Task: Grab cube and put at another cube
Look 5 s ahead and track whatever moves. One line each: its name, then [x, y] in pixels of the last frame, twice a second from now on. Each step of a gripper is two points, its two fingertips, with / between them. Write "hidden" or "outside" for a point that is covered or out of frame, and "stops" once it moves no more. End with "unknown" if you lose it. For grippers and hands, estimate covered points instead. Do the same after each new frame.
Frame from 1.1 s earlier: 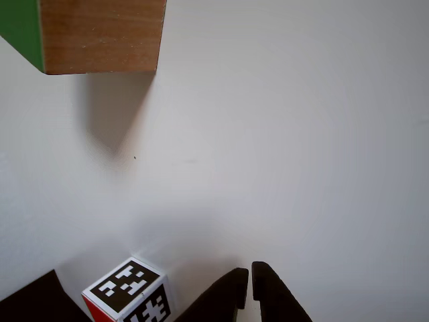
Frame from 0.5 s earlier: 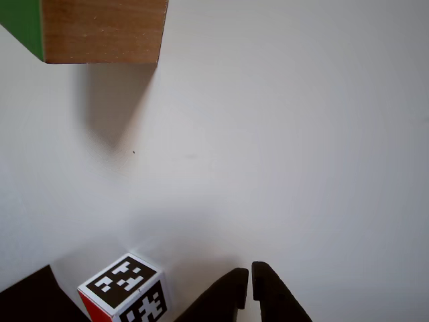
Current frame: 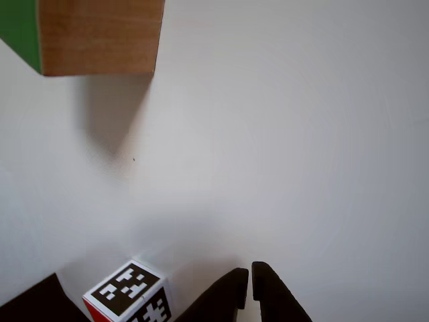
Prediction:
wooden cube with green top: [76, 9] [118, 22] [195, 59] [200, 94] [177, 136] [171, 186] [170, 235] [176, 271] [186, 279] stops
black robot gripper: [245, 270]/[256, 263] [240, 268]/[256, 263] [164, 262]/[256, 259] [103, 261]/[257, 258] [68, 269]/[257, 258] [53, 273]/[257, 258] [56, 272]/[257, 258] [77, 270]/[257, 258] [105, 268]/[257, 258] stops

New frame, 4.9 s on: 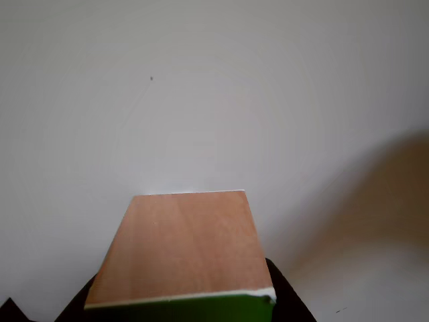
wooden cube with green top: [186, 279] [186, 279] [186, 279] [186, 279] [185, 275] [177, 260] [174, 227] [263, 170] [281, 246] [213, 271] [110, 320]
black robot gripper: [105, 268]/[257, 258] [105, 268]/[257, 258] [105, 268]/[257, 258] [105, 268]/[257, 258] [105, 268]/[257, 258] [90, 267]/[257, 258] [41, 277]/[257, 258] [115, 271]/[256, 260] [240, 269]/[256, 263] [245, 270]/[256, 263] [245, 270]/[256, 263]

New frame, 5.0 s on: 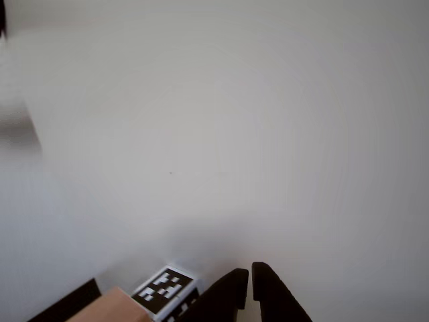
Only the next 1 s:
wooden cube with green top: [110, 320] [91, 319] [86, 317]

